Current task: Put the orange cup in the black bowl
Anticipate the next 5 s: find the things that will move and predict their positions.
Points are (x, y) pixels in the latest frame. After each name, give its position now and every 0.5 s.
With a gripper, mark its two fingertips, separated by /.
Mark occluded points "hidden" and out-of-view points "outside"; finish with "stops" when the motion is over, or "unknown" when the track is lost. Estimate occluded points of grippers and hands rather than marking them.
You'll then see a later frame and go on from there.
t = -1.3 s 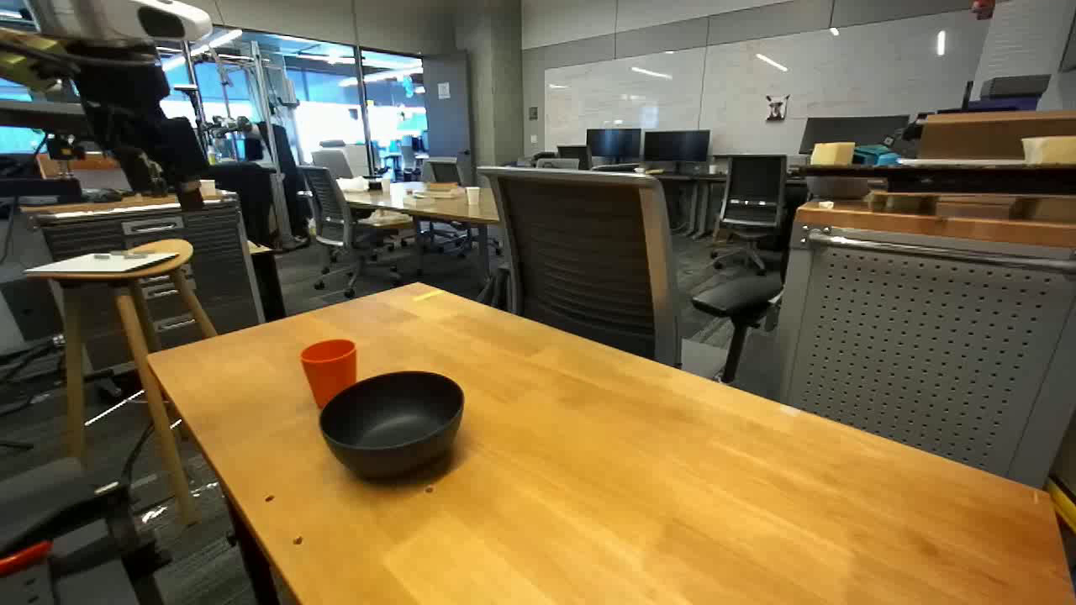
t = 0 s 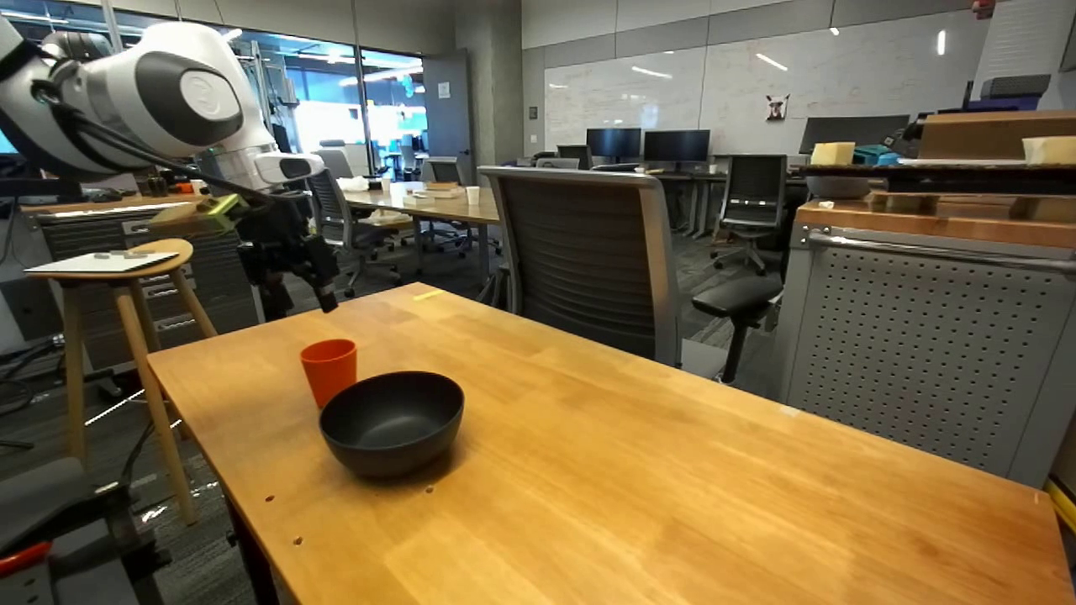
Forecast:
orange cup: (331, 375) (331, 375) (330, 376) (319, 376) (315, 328) (347, 286) (352, 325) (340, 392) (356, 395) (340, 392) (345, 392)
black bowl: (392, 423) (392, 423) (392, 423) (392, 423) (392, 423) (392, 423) (389, 423) (373, 421) (343, 418) (345, 412) (343, 408)
gripper: (329, 309)/(288, 310) (362, 332)/(322, 334) (379, 362)/(345, 362) (341, 389)/(331, 387) (323, 348)/(321, 347) (381, 273)/(380, 273) (356, 360)/(356, 359) (345, 425)/(345, 423) (370, 439)/(366, 428) (353, 396)/(334, 373) (330, 296)/(298, 285)

